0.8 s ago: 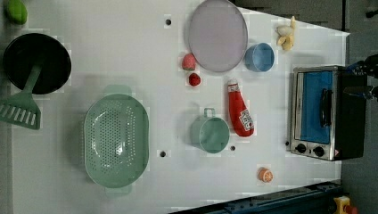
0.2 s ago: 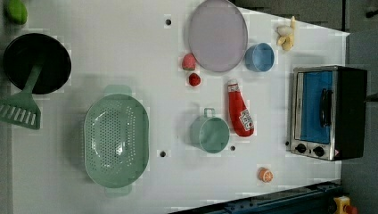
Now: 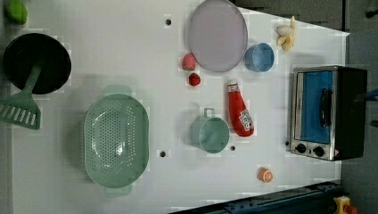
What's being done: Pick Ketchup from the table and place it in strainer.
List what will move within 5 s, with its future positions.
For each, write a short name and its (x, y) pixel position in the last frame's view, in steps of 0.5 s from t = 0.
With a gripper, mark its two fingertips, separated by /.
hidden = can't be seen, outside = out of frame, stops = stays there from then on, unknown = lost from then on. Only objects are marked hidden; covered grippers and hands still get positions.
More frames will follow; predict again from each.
red ketchup bottle: (240, 110) (240, 110) (240, 110) (240, 110) (241, 109) (244, 106) (283, 98) (277, 98) (205, 120) (132, 141) (110, 144)
robot gripper: (354, 99)/(370, 123) (299, 112)/(317, 121) (260, 115)/(280, 115) (243, 114)/(264, 114) (234, 118)/(254, 116) (235, 116)/(253, 115) (271, 110)/(292, 111) (262, 113)/(285, 115) (188, 136)/(211, 140) (124, 156)/(147, 159) (156, 144)/(179, 146)

